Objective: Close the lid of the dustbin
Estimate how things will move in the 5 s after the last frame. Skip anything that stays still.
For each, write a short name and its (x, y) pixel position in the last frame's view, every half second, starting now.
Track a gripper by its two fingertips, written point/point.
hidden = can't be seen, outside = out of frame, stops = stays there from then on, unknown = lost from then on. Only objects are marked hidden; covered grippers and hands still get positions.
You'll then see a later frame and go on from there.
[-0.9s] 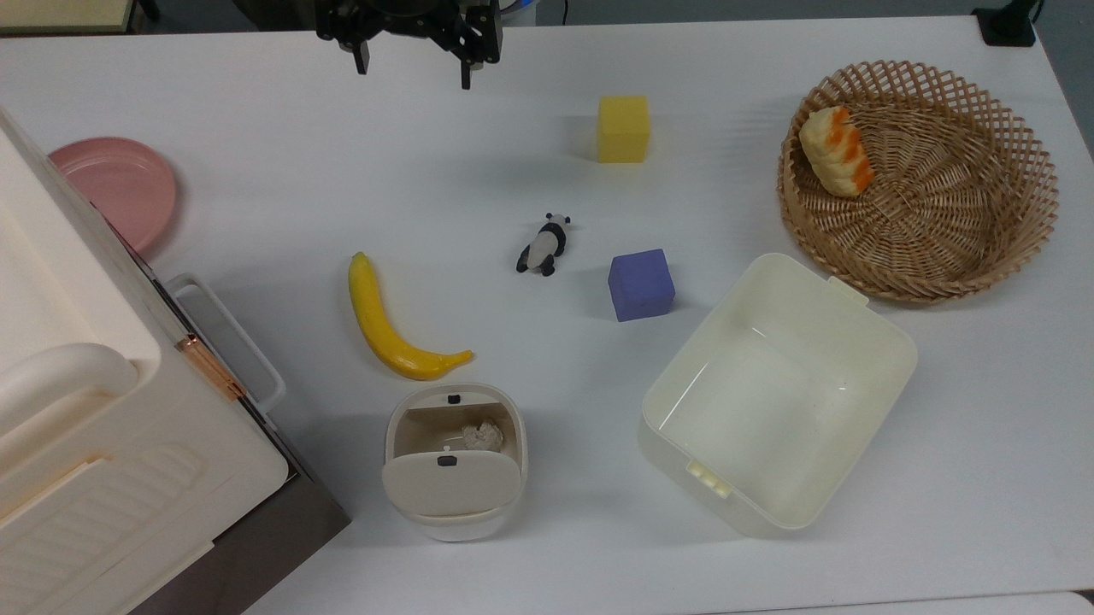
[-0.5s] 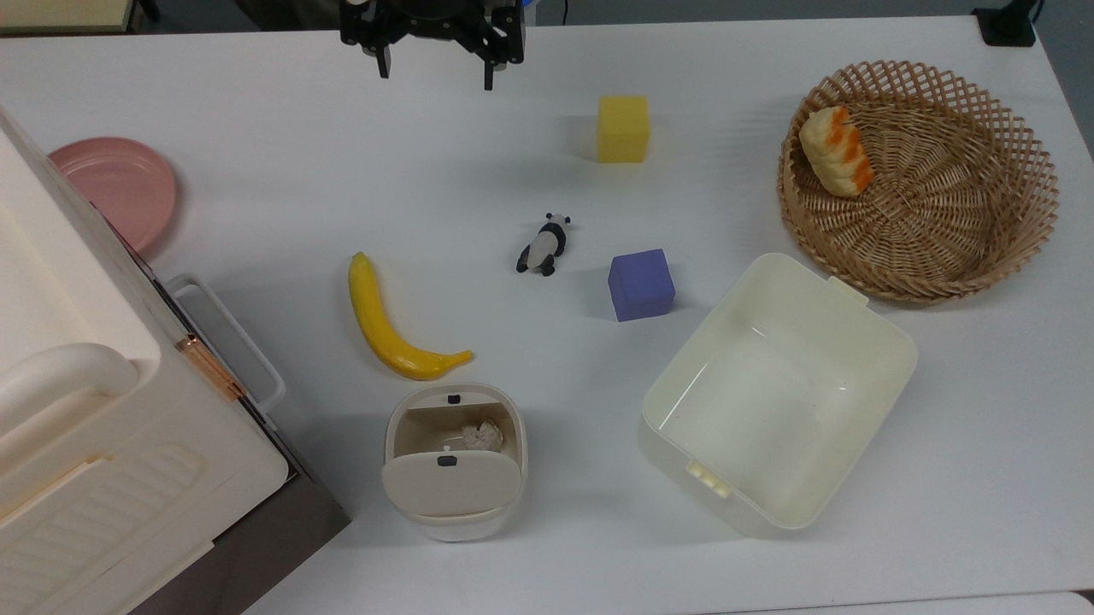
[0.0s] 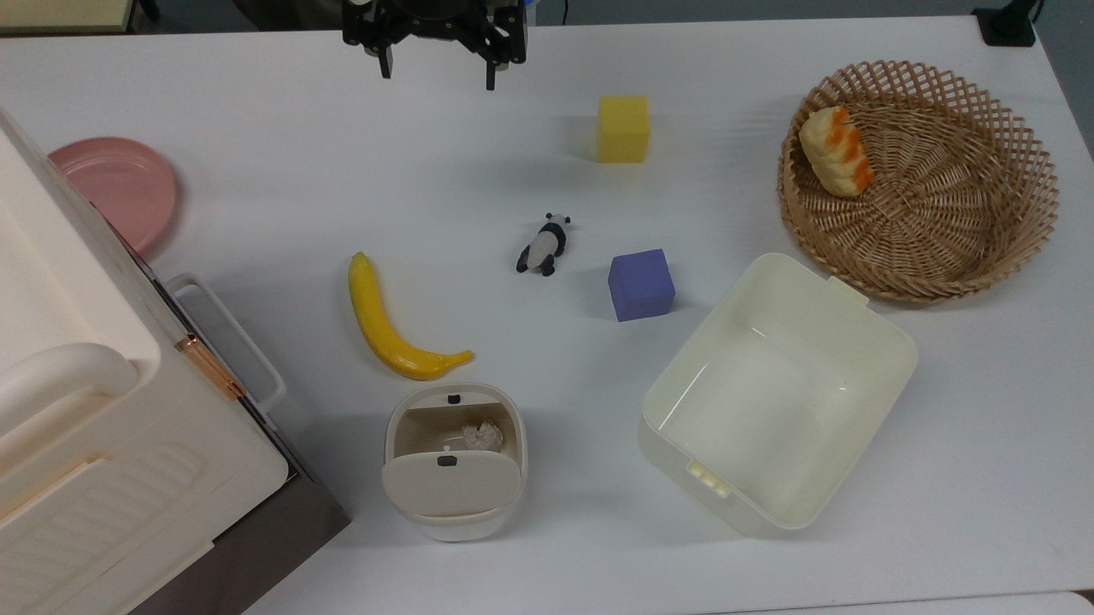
gripper: (394, 74)/(488, 83) (396, 75)/(486, 84) (432, 100)/(454, 101) (446, 206)/(459, 206) (456, 332)/(470, 333) (407, 433)/(421, 434) (409, 481)/(423, 483) (441, 477)/(455, 479) (417, 451)/(430, 453) (432, 463)/(445, 465) (426, 461)/(438, 463)

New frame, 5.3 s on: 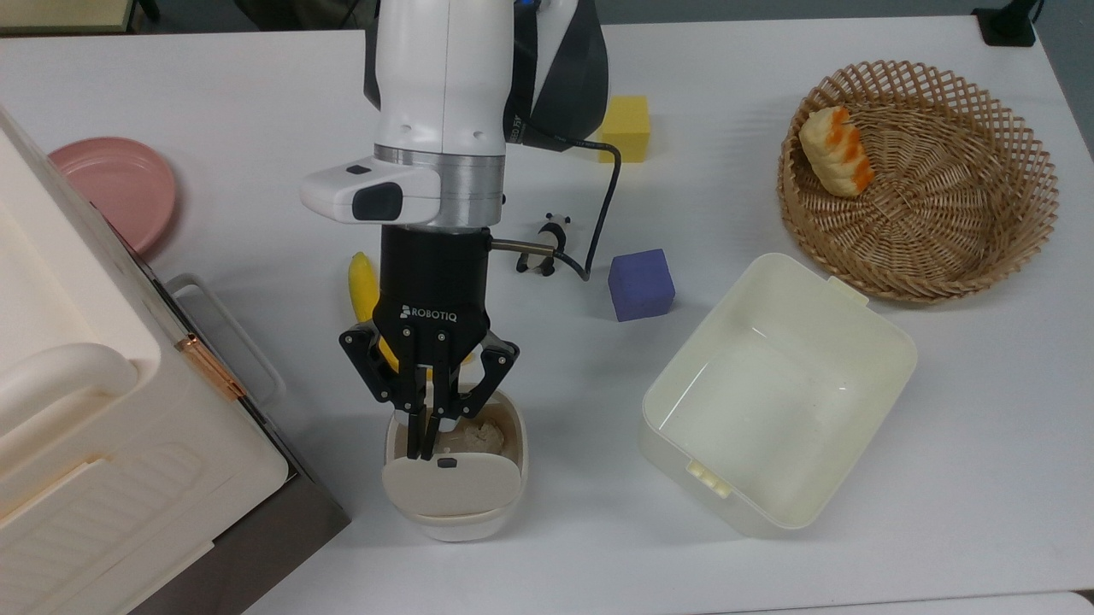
white dustbin lid: (451, 483) (453, 503) (461, 513) (445, 487) (450, 487) (450, 487) (444, 484) (435, 474) (429, 464) (426, 458) (424, 448)
small white dustbin: (455, 463) (456, 477) (457, 498) (431, 478) (431, 475) (431, 475) (431, 475) (431, 475) (429, 473) (427, 467) (426, 458)
gripper: (419, 456)/(431, 459) (426, 466)/(438, 468) (430, 472)/(442, 474) (403, 463)/(415, 465) (376, 456)/(388, 459) (453, 465)/(465, 467) (456, 473)/(469, 474) (411, 469)/(421, 471) (410, 462)/(418, 463) (410, 460)/(418, 461) (408, 392)/(420, 393)

